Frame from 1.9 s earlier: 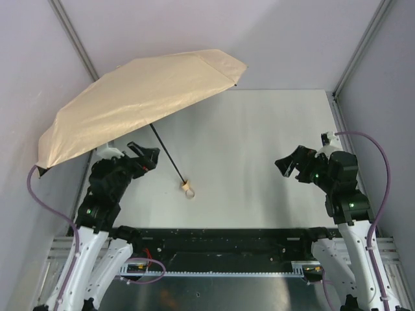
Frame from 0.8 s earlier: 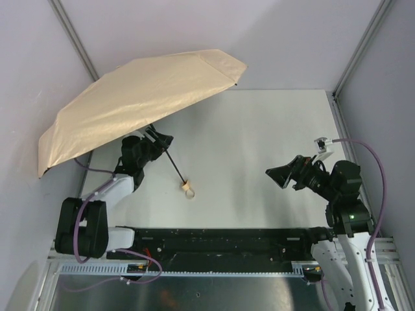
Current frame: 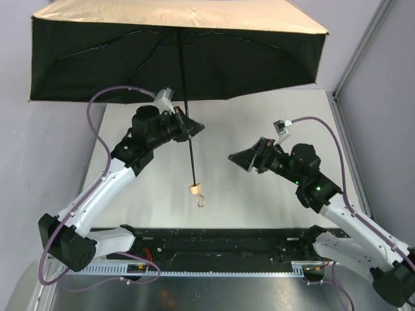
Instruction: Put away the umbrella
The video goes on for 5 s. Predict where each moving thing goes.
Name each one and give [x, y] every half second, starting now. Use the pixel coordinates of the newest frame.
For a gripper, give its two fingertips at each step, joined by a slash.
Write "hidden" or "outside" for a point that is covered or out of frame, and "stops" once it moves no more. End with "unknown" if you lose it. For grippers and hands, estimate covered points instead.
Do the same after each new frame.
beige umbrella with black lining: [179, 62] [189, 80] [188, 80] [201, 75] [224, 67] [220, 64] [215, 64] [215, 64] [215, 63] [244, 82] [250, 101]
robot's left gripper: [202, 126]/[202, 126] [208, 147]/[209, 147] [208, 147]/[209, 147] [202, 145]/[208, 144] [219, 153]/[222, 152] [221, 154]/[221, 154] [220, 154]/[220, 154] [220, 154]/[220, 154] [220, 152]/[220, 152] [214, 165]/[214, 165] [212, 178]/[219, 180]
robot's right gripper: [230, 155]/[240, 155] [204, 122]/[215, 126] [193, 96]/[205, 101] [202, 95]/[202, 95] [222, 82]/[222, 82] [222, 72]/[227, 77] [217, 57]/[224, 65] [212, 50]/[216, 54] [208, 50]/[210, 52] [214, 89]/[215, 91] [214, 84]/[215, 85]

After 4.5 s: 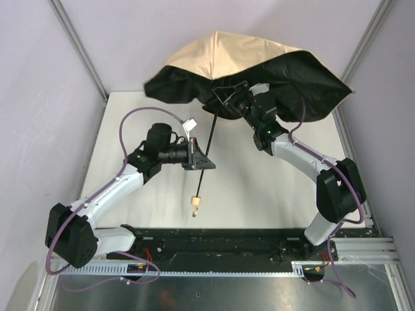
beige umbrella with black lining: [246, 84] [250, 103] [254, 122] [258, 129] [262, 127] [260, 127] [274, 127] [271, 135] [264, 139] [260, 143] [259, 147]
robot's left gripper: [214, 165]/[214, 165] [213, 180]/[219, 183] [217, 198]/[217, 198] [224, 182]/[224, 182] [215, 189]/[220, 190] [220, 186]/[225, 187] [185, 189]/[187, 206] [182, 122]/[199, 130] [192, 138]/[209, 149] [196, 143]/[211, 155] [216, 137]/[227, 150]
robot's right gripper: [213, 89]/[215, 91] [215, 83]/[216, 84] [227, 96]/[228, 97] [217, 141]/[218, 141] [220, 134]/[221, 135] [213, 142]/[215, 142] [233, 137]/[235, 134] [231, 155]/[231, 151] [228, 159]/[228, 154] [222, 164]/[222, 160] [218, 170]/[218, 166]

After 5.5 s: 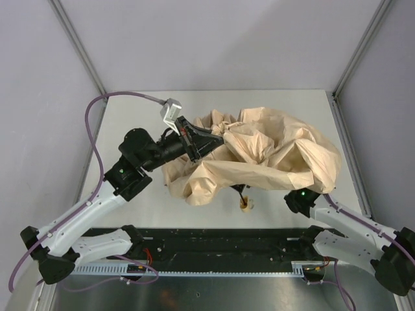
beige umbrella with black lining: [253, 156] [222, 148] [196, 158] [192, 161] [198, 167] [199, 164] [192, 160] [194, 159] [196, 160] [196, 163] [195, 166]
robot's left gripper: [224, 136]/[225, 137] [192, 128]/[194, 130] [175, 143]/[179, 145] [186, 153]/[188, 157] [202, 157]/[204, 161] [188, 140]/[191, 141] [177, 132]/[180, 132] [174, 130]/[177, 130] [175, 130]/[178, 129] [173, 127]/[175, 127] [176, 137]/[179, 139]
robot's right gripper: [217, 176]/[221, 161] [232, 187]/[244, 176] [261, 176]/[270, 171] [232, 157]/[235, 152] [207, 172]/[211, 165] [239, 176]/[251, 170] [204, 198]/[211, 190] [188, 202]/[196, 193] [188, 209]/[188, 209] [192, 259]/[186, 244] [218, 218]/[224, 201]

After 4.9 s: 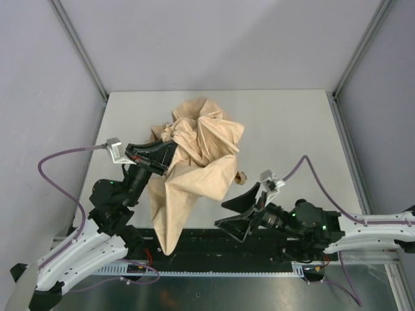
beige umbrella with black lining: [195, 166] [197, 170] [200, 170] [198, 166] [194, 181] [192, 190] [193, 186] [195, 184] [196, 183] [197, 182] [200, 186]
robot's left gripper: [175, 135]/[177, 137] [183, 145]/[185, 147] [188, 135]/[191, 136] [181, 132]/[183, 133] [180, 145]/[183, 147] [195, 162]/[197, 165] [190, 153]/[191, 155] [185, 138]/[188, 139] [180, 141]/[183, 142] [189, 150]/[192, 152] [197, 153]/[199, 154]
robot's right gripper: [215, 221]/[221, 204] [225, 191]/[228, 185] [190, 237]/[190, 237] [188, 246]/[191, 226] [237, 195]/[248, 175] [216, 185]/[228, 164] [227, 196]/[234, 180] [172, 206]/[174, 201] [171, 180]/[171, 180] [173, 185]/[176, 181] [217, 208]/[230, 181]

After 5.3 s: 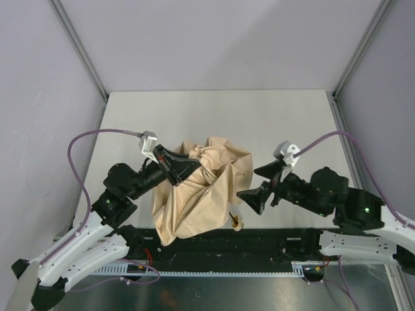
beige umbrella with black lining: [202, 189] [198, 190] [198, 189] [198, 181] [196, 165] [195, 157] [196, 157] [201, 156] [197, 164] [198, 182] [198, 190]
robot's left gripper: [200, 157]/[202, 159] [210, 161]/[211, 163] [213, 160]/[214, 162] [211, 160]/[211, 163] [177, 126]/[179, 127] [175, 134]/[178, 136] [173, 130]/[176, 131] [178, 128]/[180, 128] [168, 137]/[170, 138] [188, 158]/[189, 160] [195, 162]/[196, 165]
robot's right gripper: [236, 192]/[252, 171] [202, 201]/[213, 178] [191, 197]/[203, 176] [198, 205]/[207, 184] [206, 198]/[218, 185] [220, 183]/[231, 172] [188, 202]/[192, 196] [178, 214]/[178, 214] [213, 222]/[220, 204] [228, 177]/[243, 155] [197, 206]/[205, 182]

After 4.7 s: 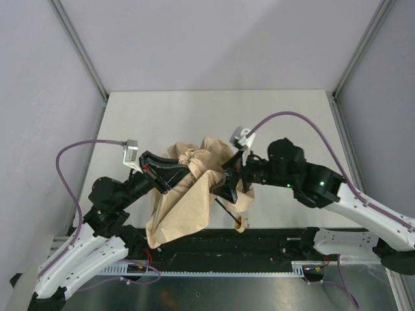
beige umbrella with black lining: [198, 190] [197, 190] [196, 184] [196, 181] [194, 188] [202, 193] [239, 163] [246, 156] [241, 158] [242, 145] [287, 120]
robot's left gripper: [192, 161]/[193, 163] [198, 162]/[199, 164] [206, 159]/[207, 162] [209, 161]/[210, 164] [209, 167]/[209, 171] [209, 152]/[208, 175] [182, 146]/[193, 163] [217, 163]/[221, 165] [207, 172]/[207, 172] [174, 156]/[192, 159] [140, 153]/[160, 151]
robot's right gripper: [210, 190]/[221, 168] [192, 204]/[203, 182] [186, 199]/[200, 179] [185, 195]/[194, 178] [186, 198]/[188, 190] [202, 199]/[203, 193] [231, 155]/[235, 152] [237, 153]/[239, 149] [233, 171]/[231, 166] [229, 149]/[230, 144] [260, 116]/[267, 112]

